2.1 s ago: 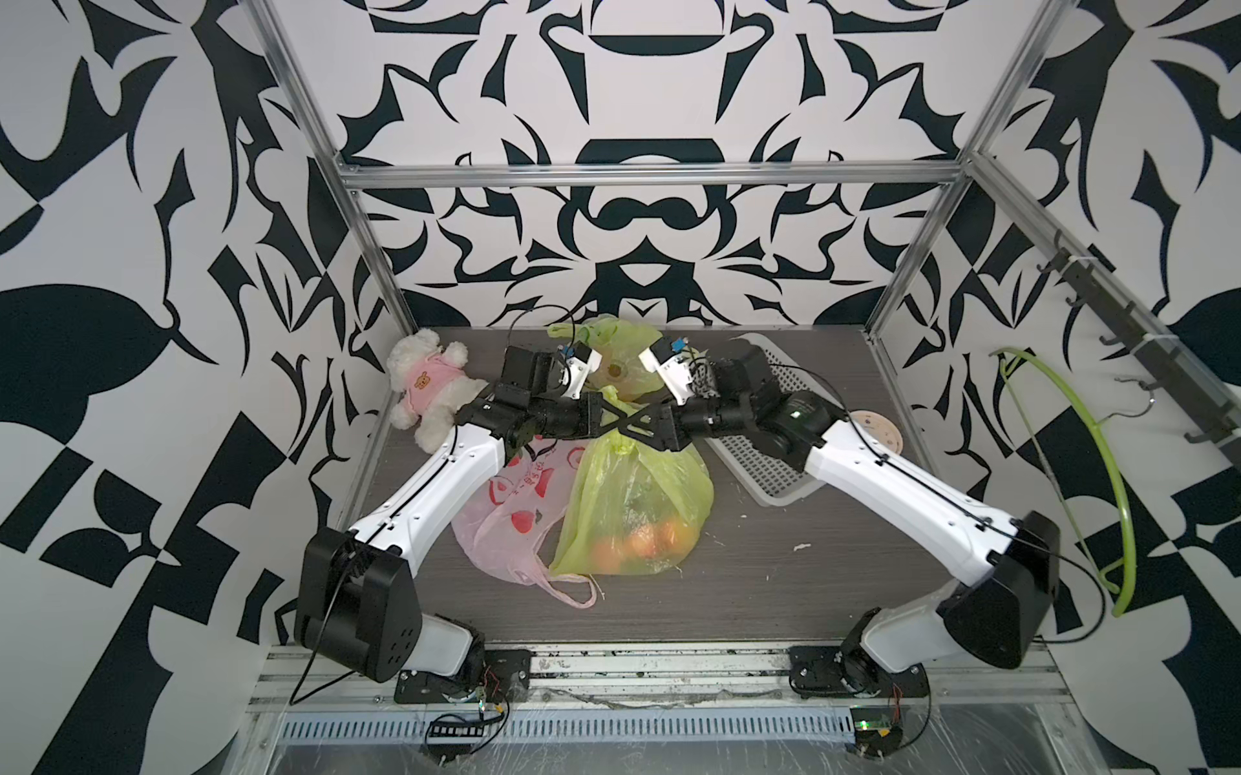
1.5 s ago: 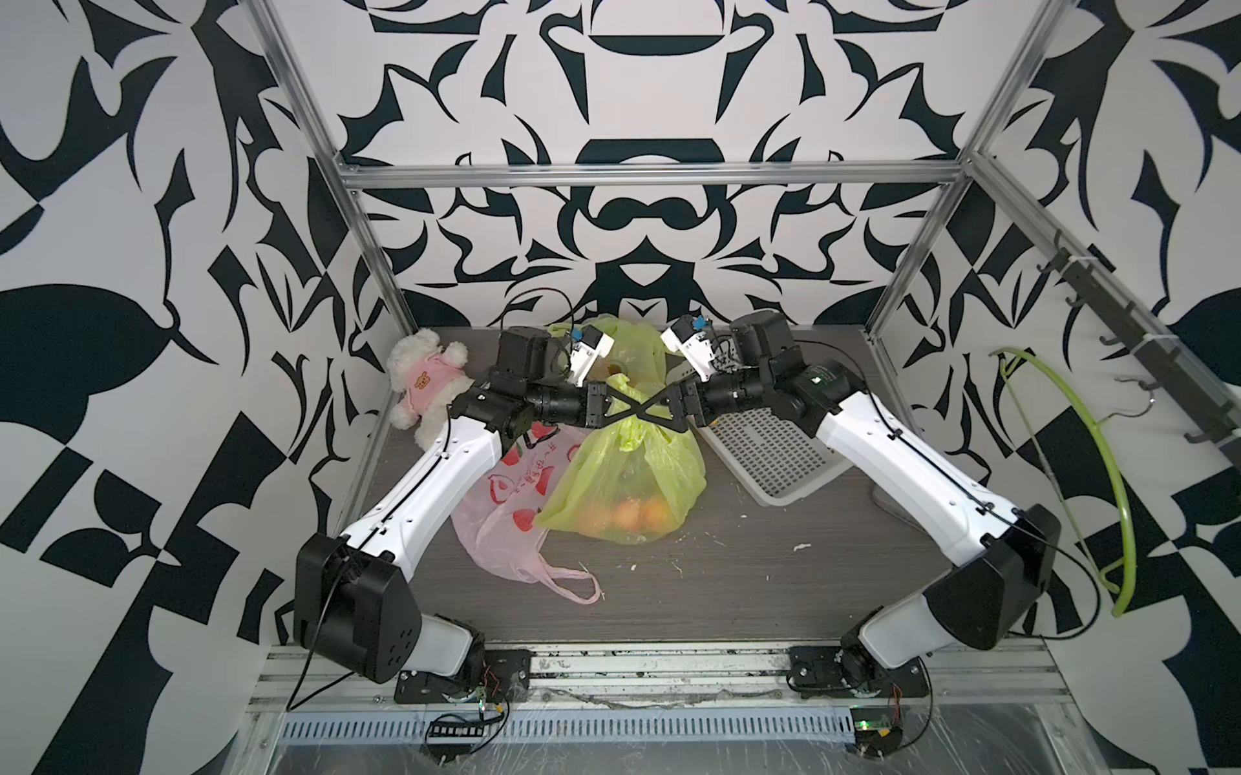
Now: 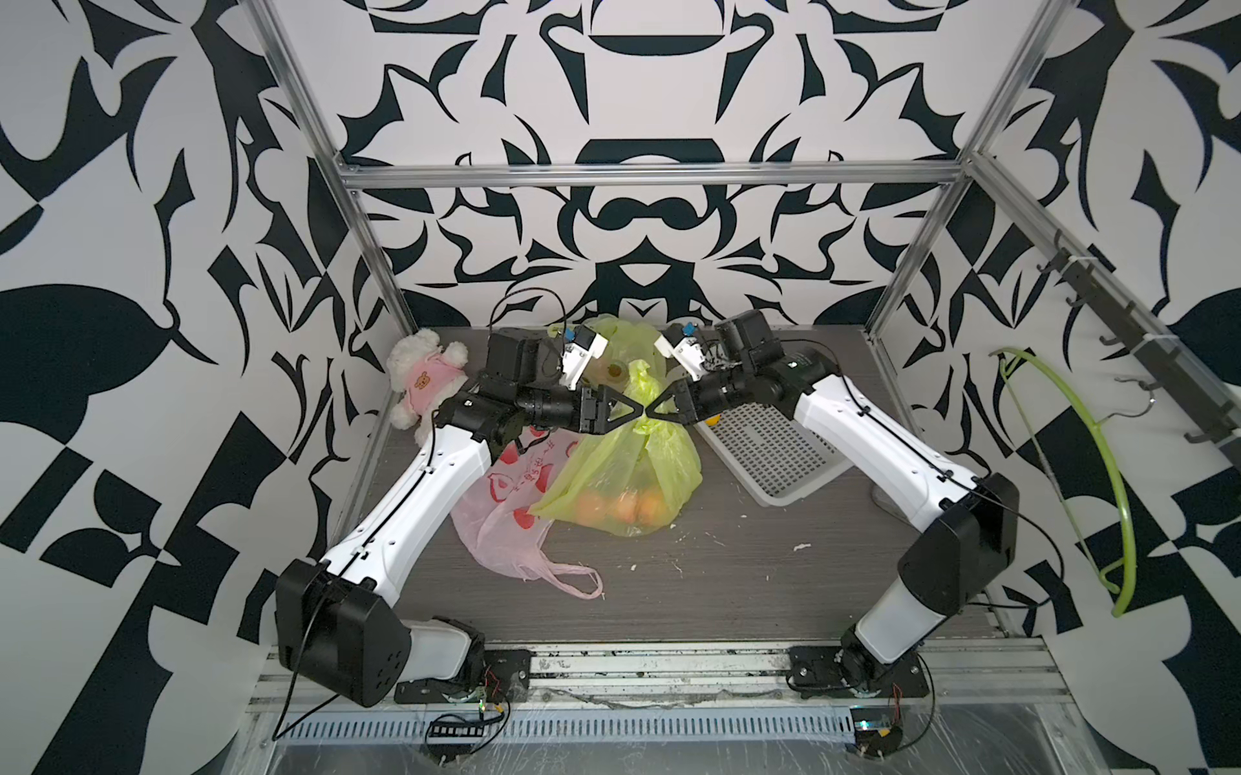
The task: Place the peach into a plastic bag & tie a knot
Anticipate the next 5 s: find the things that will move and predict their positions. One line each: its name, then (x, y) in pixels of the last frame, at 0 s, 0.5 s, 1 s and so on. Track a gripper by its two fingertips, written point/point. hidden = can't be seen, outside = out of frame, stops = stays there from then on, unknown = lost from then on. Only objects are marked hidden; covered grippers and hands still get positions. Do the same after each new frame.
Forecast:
green avocado-print plastic bag with fruit: (624, 471) (642, 441) (640, 428) (638, 429) (643, 446) (639, 440) (633, 427) (628, 425) (630, 431) (640, 432) (656, 429)
pink strawberry-print plastic bag: (522, 504) (539, 492) (539, 492) (539, 490) (539, 489) (540, 485) stops
left gripper: (644, 407)/(644, 413) (645, 426)/(645, 434) (633, 401)/(633, 409) (625, 400)/(625, 406) (641, 420)/(641, 426) (650, 430)/(650, 436) (658, 437)/(658, 443) (630, 444)/(630, 449) (614, 409)/(613, 422) (628, 403)/(626, 417) (636, 419)/(636, 428)
right gripper: (646, 407)/(646, 413) (646, 391)/(646, 397) (644, 392)/(644, 398) (651, 402)/(651, 408) (672, 383)/(672, 389) (672, 365)/(672, 377) (667, 346)/(667, 367) (659, 339)/(659, 361) (656, 343)/(656, 366) stops

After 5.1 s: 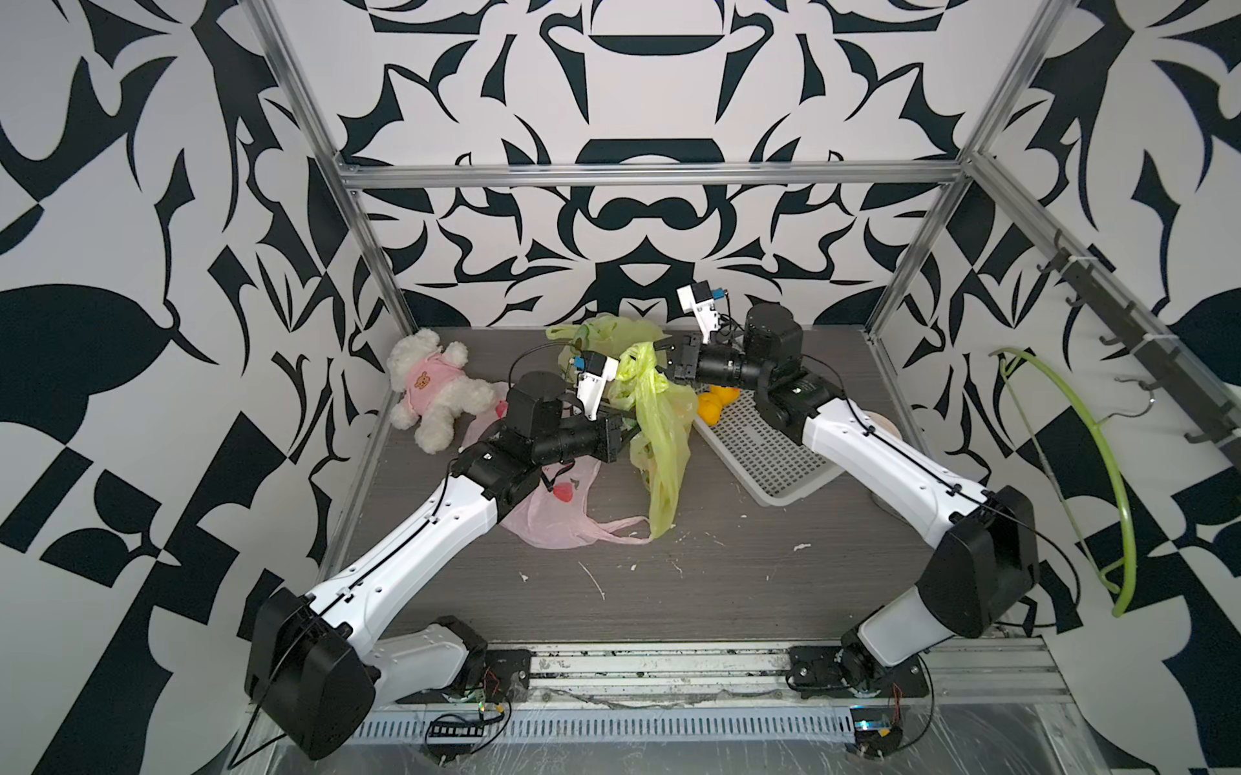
green avocado-print plastic bag with fruit: (659, 428) (642, 432) (636, 431) (629, 430) (628, 430) (628, 432) (627, 435) (624, 437) stops
left gripper: (638, 422)/(638, 430) (626, 411)/(626, 420) (609, 404)/(608, 413) (591, 397)/(589, 405) (617, 374)/(617, 380) (622, 371)/(622, 377) (615, 373)/(615, 379) (611, 373)/(611, 378) (611, 373)/(611, 379) (611, 375)/(611, 381) (597, 371)/(597, 377)
right gripper: (650, 347)/(650, 368) (644, 347)/(644, 368) (643, 350)/(644, 371) (642, 354)/(644, 373) (640, 355)/(642, 374) (637, 355)/(639, 374) (638, 365)/(639, 375) (633, 391)/(633, 398) (627, 400)/(627, 405) (621, 390)/(621, 396) (637, 391)/(637, 397)

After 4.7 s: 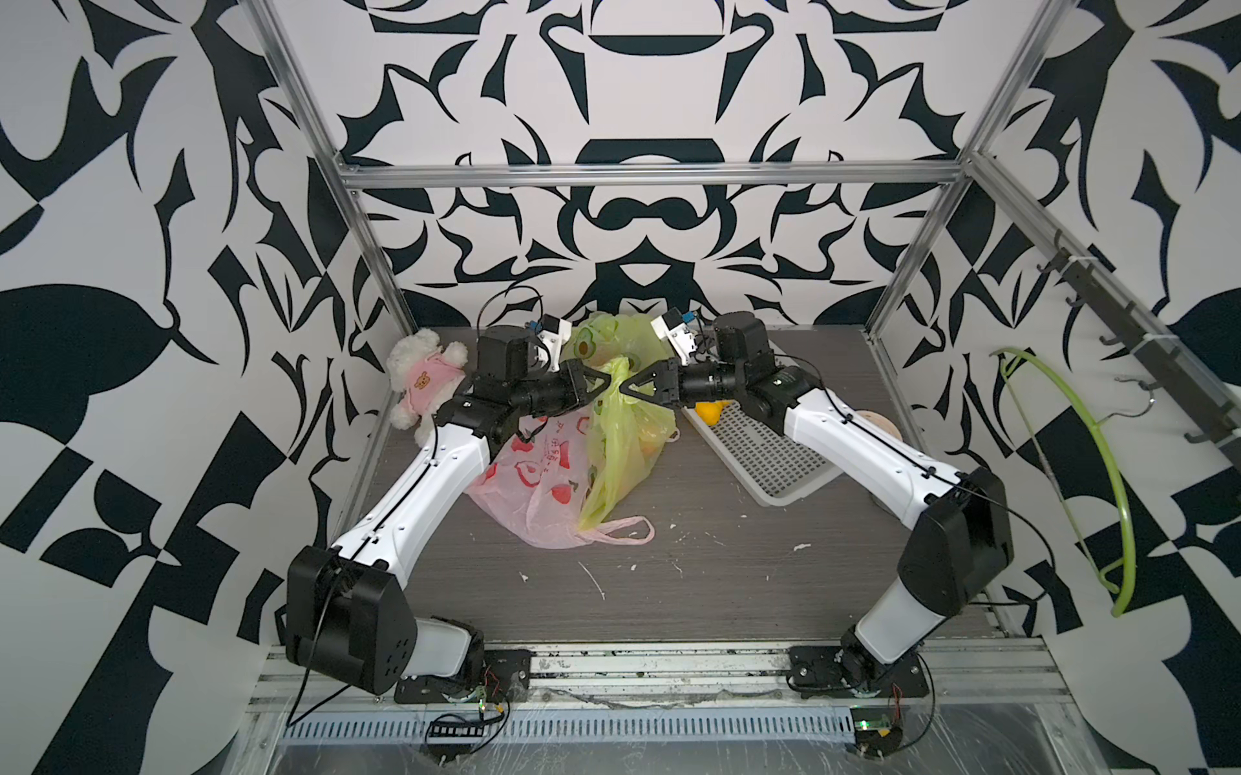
green avocado-print plastic bag with fruit: (624, 438) (609, 436) (593, 434) (577, 416) (569, 415) (583, 410) (592, 405) (595, 418) (597, 432) stops
left gripper: (611, 376)/(611, 382) (588, 368)/(588, 374) (564, 360)/(564, 366) (573, 338)/(573, 344) (582, 343)/(582, 349) (582, 338)/(582, 343) (580, 330)/(580, 336) (580, 347)/(580, 353) (579, 362)/(579, 367) (576, 362)/(576, 368) (571, 369)/(571, 375)
right gripper: (619, 386)/(619, 391) (649, 395)/(649, 401) (679, 405)/(679, 411) (659, 376)/(659, 382) (632, 384)/(633, 390) (631, 384)/(632, 390) (612, 394)/(612, 400) (589, 410)/(590, 416) (588, 415)/(590, 421) (594, 420)/(596, 426) (601, 423)/(603, 429)

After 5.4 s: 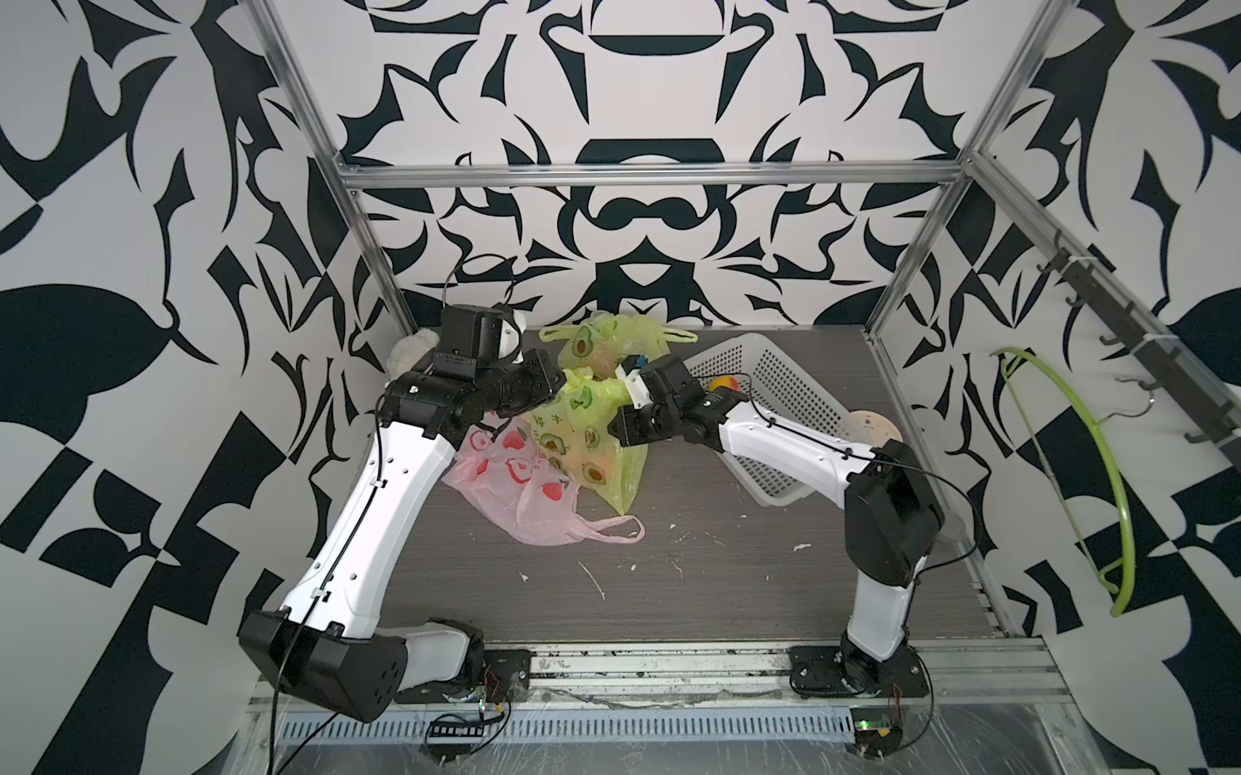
green avocado-print plastic bag with fruit: (589, 436) (589, 438) (587, 440) (581, 443) (583, 451) (580, 472) (578, 482) (579, 482) (594, 477) (617, 467) (631, 463)
pink strawberry-print plastic bag: (524, 475) (524, 475) (524, 475) (522, 480) (522, 485) (518, 495) (516, 500) (516, 499) (512, 493) stops
left gripper: (566, 374)/(566, 380) (566, 378)/(566, 384) (562, 374)/(562, 380) (545, 377)/(545, 383) (544, 391)/(544, 397) (549, 395)/(549, 401) (552, 395)/(552, 401) (554, 396)/(554, 402) (536, 391)/(536, 398) (506, 382)/(506, 389) (544, 392)/(542, 408)
right gripper: (607, 426)/(609, 432) (607, 432)/(609, 438) (605, 436)/(607, 442) (610, 447)/(612, 453) (649, 404)/(649, 410) (641, 391)/(651, 407) (637, 408)/(650, 431) (635, 427)/(647, 451) (647, 415)/(655, 431) (675, 386)/(677, 391) (675, 378)/(677, 384)

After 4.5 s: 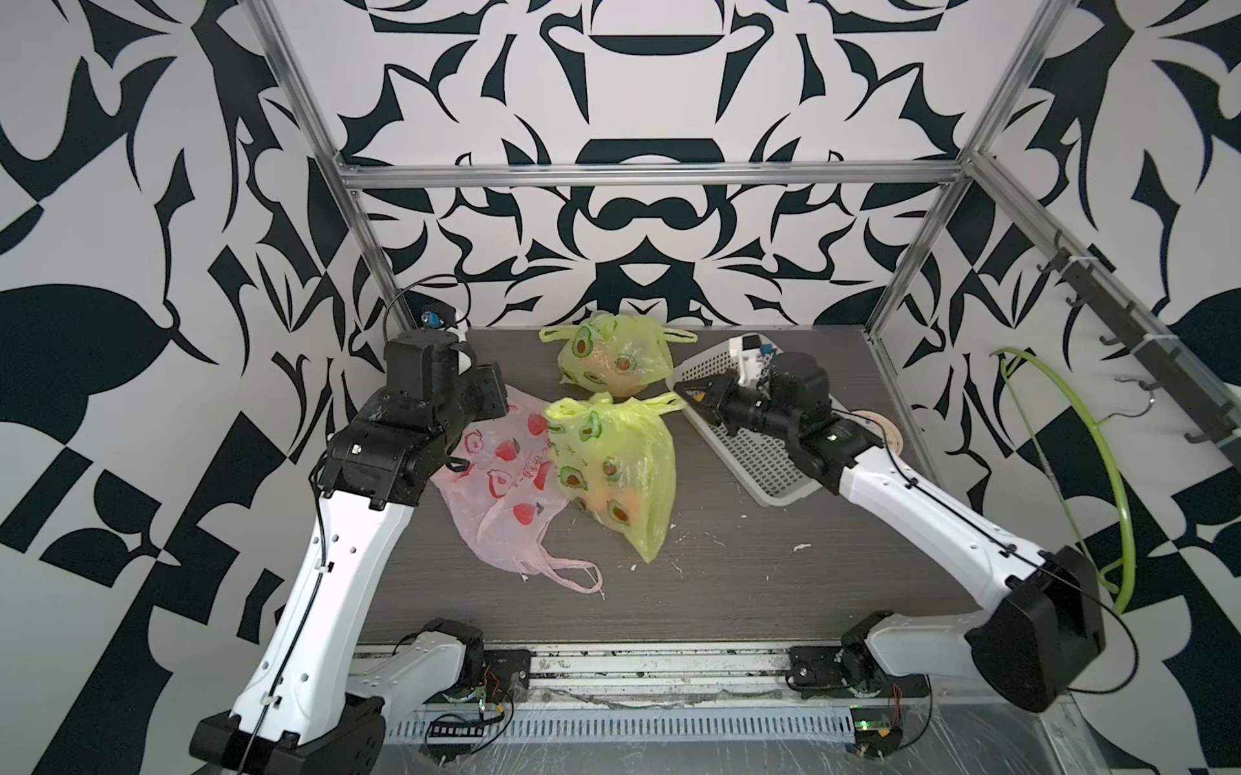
green avocado-print plastic bag with fruit: (617, 467) (631, 463) (642, 459) (642, 459) (642, 458) (634, 435) (614, 403) (599, 392) stops
left gripper: (506, 382)/(506, 389) (544, 392)/(542, 408) (580, 403)/(576, 424) (604, 413)/(600, 429) (598, 414)/(597, 425) (563, 397)/(563, 404) (520, 355)/(520, 361) (533, 388)/(532, 405) (549, 473)/(538, 481) (554, 506)/(538, 503) (550, 501)/(542, 501)
right gripper: (675, 386)/(677, 391) (675, 378)/(677, 384) (675, 372)/(677, 378) (675, 372)/(677, 378) (676, 372)/(678, 378) (693, 358)/(695, 364) (691, 328)/(693, 334) (699, 320)/(708, 334) (717, 328)/(731, 346) (726, 356)/(740, 374) (730, 378)/(744, 392)

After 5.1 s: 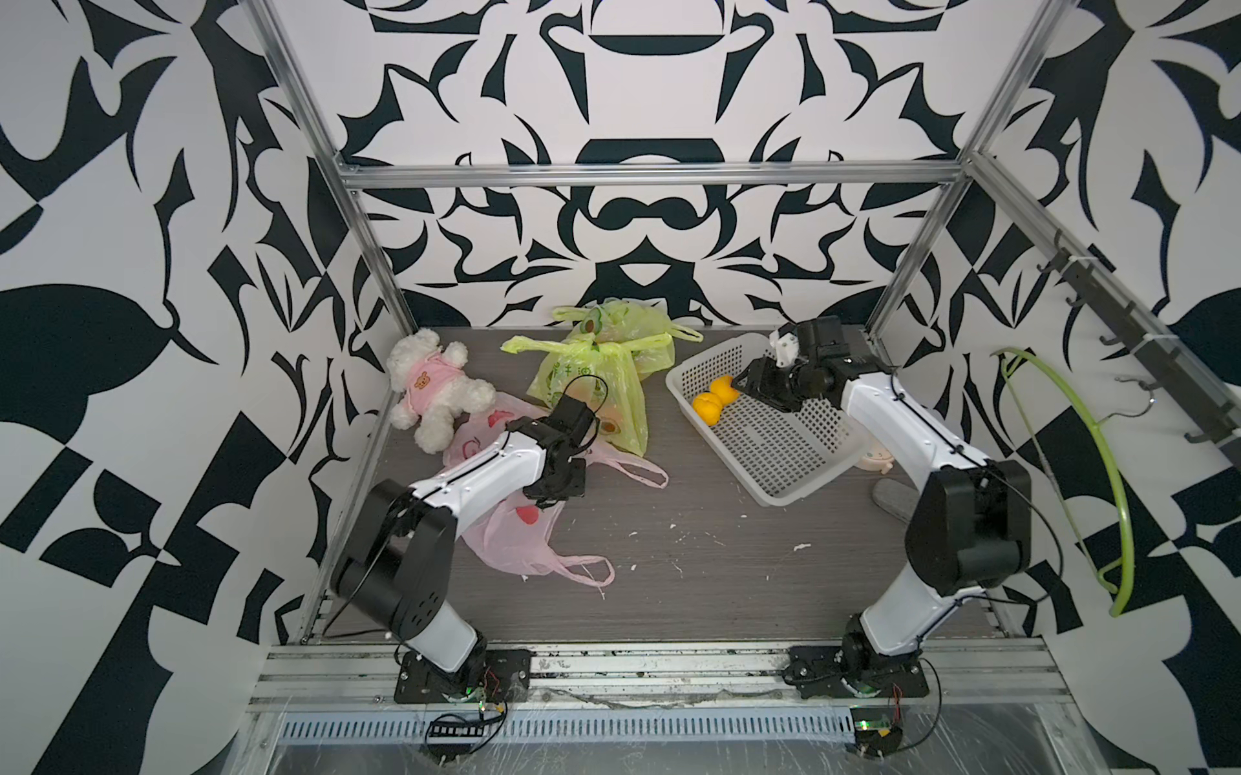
pink strawberry-print plastic bag: (518, 488) (535, 510) (560, 508) (574, 501) (576, 492) (577, 487) (595, 480) (605, 479) (615, 477) (610, 481) (598, 488)
yellow-orange peach: (708, 409) (706, 405) (707, 399) (723, 377) (739, 370) (685, 383) (647, 424) hidden hidden hidden hidden
left gripper: (549, 500)/(543, 500) (572, 477)/(568, 480) (578, 464)/(576, 469) (586, 450)/(586, 456) (589, 438)/(589, 444) (589, 430)/(589, 436) (600, 414)/(600, 420) (606, 412)/(606, 418) (608, 413)/(608, 418) (609, 419)/(609, 425) (608, 427)/(608, 433)
right gripper: (731, 382)/(745, 395) (710, 393)/(706, 418) (707, 389)/(704, 410) (720, 369)/(716, 388) (735, 364)/(729, 384) (686, 385)/(681, 405) (652, 417)/(643, 444) (643, 417)/(639, 438) (738, 348)/(744, 369) (731, 361)/(737, 377) (718, 372)/(729, 385)

